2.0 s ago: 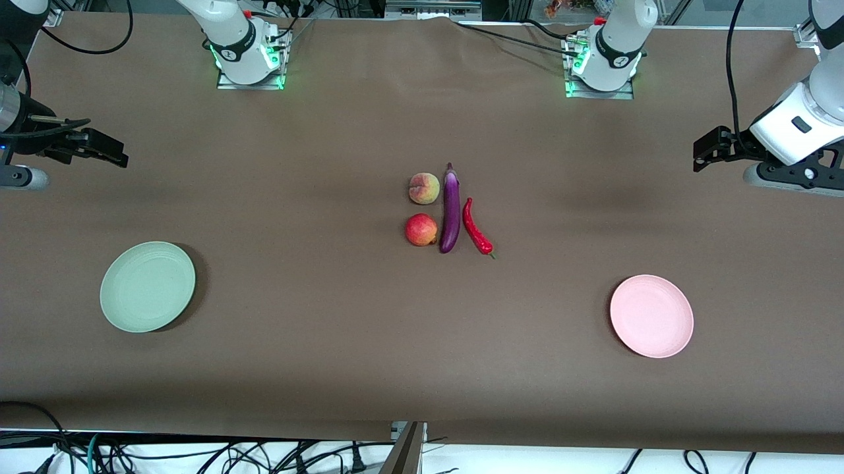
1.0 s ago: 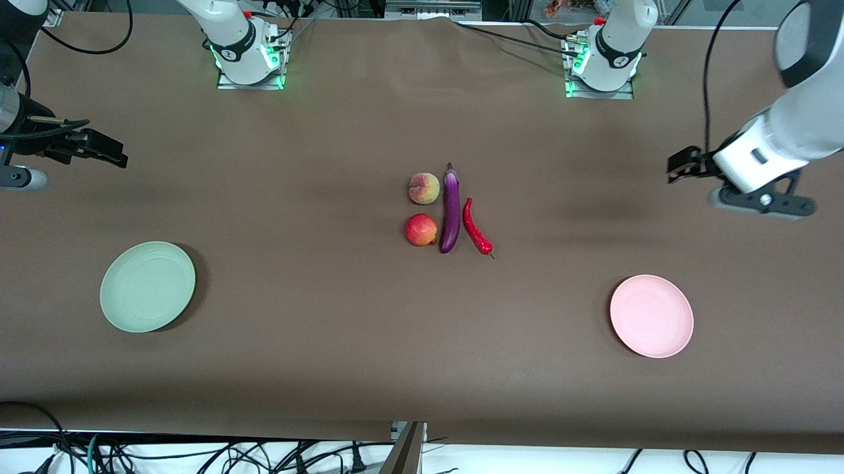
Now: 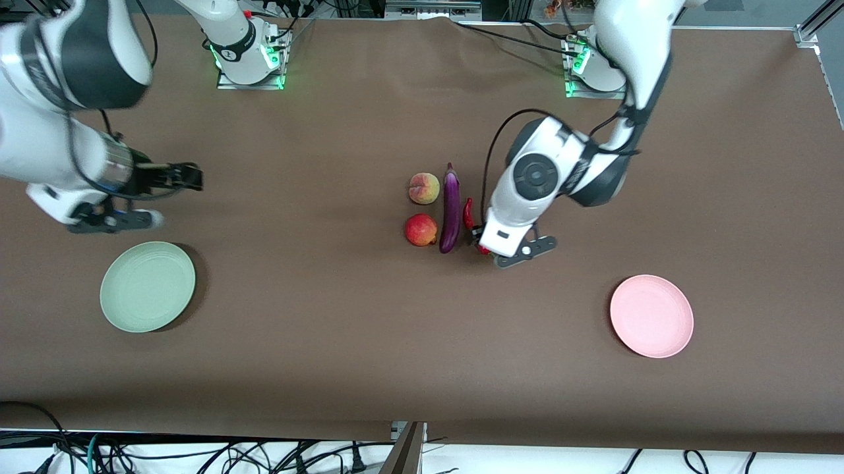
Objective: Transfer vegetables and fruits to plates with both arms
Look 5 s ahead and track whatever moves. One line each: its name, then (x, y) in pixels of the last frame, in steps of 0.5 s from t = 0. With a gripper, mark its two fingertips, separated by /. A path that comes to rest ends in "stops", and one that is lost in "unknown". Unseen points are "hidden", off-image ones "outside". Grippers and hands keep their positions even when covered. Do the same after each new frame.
yellow-pink peach: (423, 188) (423, 188) (423, 188) (423, 188) (423, 188) (423, 188) (423, 188) (422, 189) (403, 202) (264, 235) (178, 261)
red chili pepper: (476, 229) hidden hidden hidden hidden hidden hidden hidden (638, 308) stops
robot's left gripper: (477, 241)/(511, 228) (463, 246)/(493, 233) (475, 242)/(486, 238) (509, 247)/(518, 243) (588, 270)/(599, 268) (635, 301)/(646, 303) (644, 315)/(655, 318) (629, 312)/(642, 316) (621, 311)/(660, 321) (569, 281)/(609, 289) (485, 237)/(523, 243)
robot's right gripper: (151, 190)/(197, 187) (220, 207)/(262, 200) (308, 199)/(348, 197) (362, 193)/(399, 189) (401, 184)/(436, 181) (405, 180)/(439, 177) (408, 183)/(441, 179) (409, 186)/(436, 182) (384, 200)/(412, 196) (244, 235)/(273, 227) (134, 260)/(162, 247)

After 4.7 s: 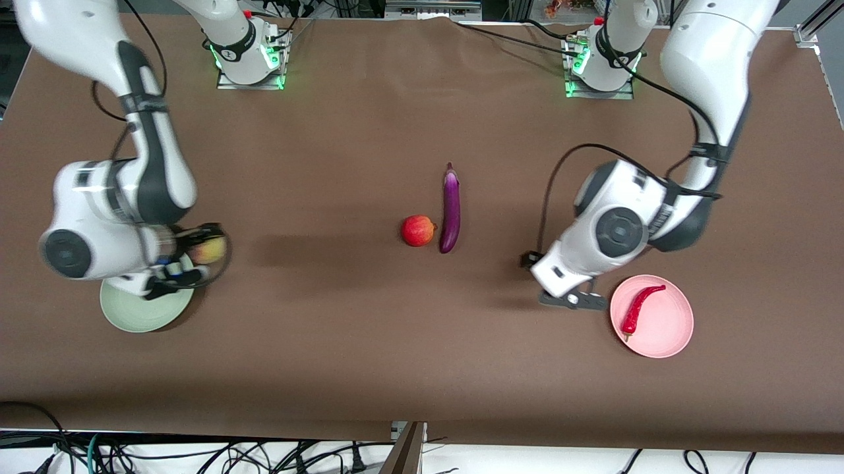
yellow-pink peach: (207, 249) (158, 270) (129, 285) stops
red pomegranate: (421, 230) (421, 230) (421, 230) (421, 230) (421, 230) (421, 230) (421, 230) (421, 230) (421, 230) (421, 230) (389, 251)
purple eggplant: (450, 209) (450, 209) (450, 209) (459, 214) (499, 233) (571, 263) (643, 293) (669, 307) stops
robot's left gripper: (530, 267)/(569, 271) (460, 219)/(496, 226) (441, 203)/(473, 210) (448, 206)/(462, 209) (491, 225)/(506, 227) (583, 259)/(598, 262) (678, 292)/(694, 297) (663, 299)/(678, 305) (656, 299)/(696, 314) (673, 281)/(720, 295) (715, 246)/(769, 258)
robot's right gripper: (187, 244)/(216, 234) (118, 274)/(147, 260) (111, 286)/(140, 272) (108, 294)/(144, 277) (160, 296)/(194, 278) (248, 278)/(284, 272) (365, 246)/(401, 247) (392, 235)/(427, 237) (399, 233)/(433, 235) (401, 233)/(432, 235) (385, 246)/(416, 249)

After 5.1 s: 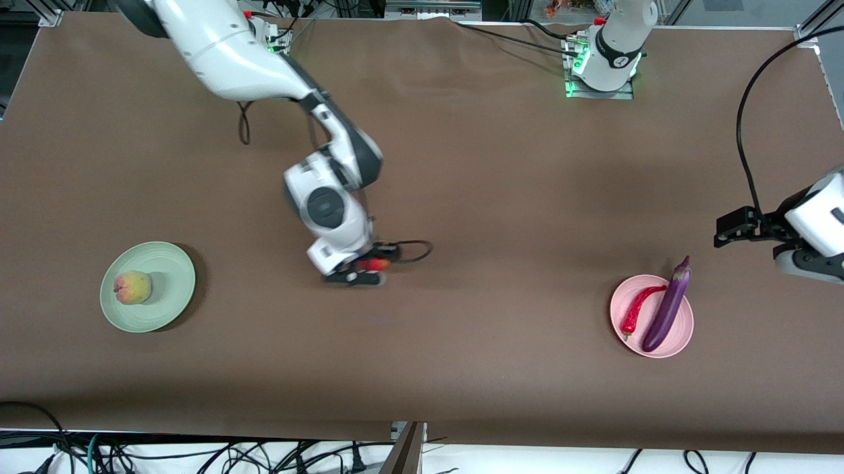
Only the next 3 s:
yellow-pink peach: (132, 287) (132, 287) hidden hidden (116, 294) stops
red pomegranate: (373, 261) (258, 273) (223, 275) (188, 277) (166, 276) stops
robot's left gripper: (717, 242)/(771, 252) (716, 196)/(771, 201) (705, 175)/(757, 178) stops
robot's right gripper: (358, 257)/(389, 259) (231, 280)/(264, 272) (149, 277)/(180, 265) (145, 284)/(176, 271) (144, 290)/(178, 275) (136, 264)/(175, 254) (135, 208)/(184, 200)

